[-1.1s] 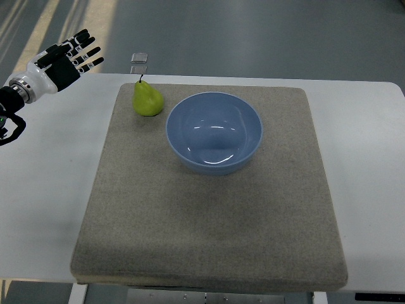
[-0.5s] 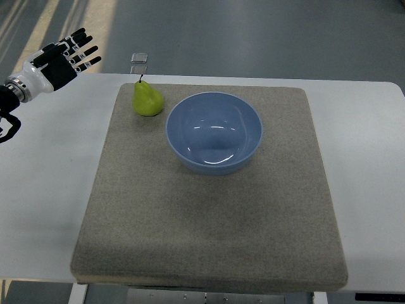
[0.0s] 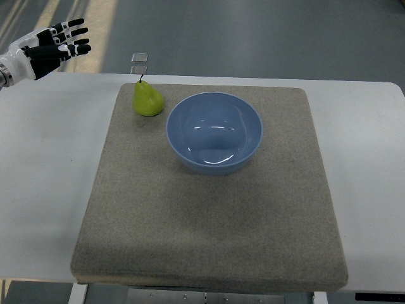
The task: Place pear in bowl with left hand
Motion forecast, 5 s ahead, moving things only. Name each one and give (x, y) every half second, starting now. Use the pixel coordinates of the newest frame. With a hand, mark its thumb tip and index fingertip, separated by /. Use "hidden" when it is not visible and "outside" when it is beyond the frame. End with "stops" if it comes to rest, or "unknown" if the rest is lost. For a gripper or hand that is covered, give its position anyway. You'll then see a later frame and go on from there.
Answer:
green pear: (147, 99) (147, 99) (147, 99) (147, 99) (145, 98) (141, 88) (144, 62) (185, 96) (206, 125) (209, 126) (208, 141)
black and white robot hand: (90, 48)/(83, 21) (102, 80)/(108, 37) (135, 101)/(149, 58) (144, 113)/(157, 74) (144, 113)/(155, 81) (142, 105)/(152, 78) (141, 83)/(159, 51) (177, 118)/(205, 88) (197, 145)/(226, 118) (201, 138)/(232, 102) (170, 81)/(187, 46)

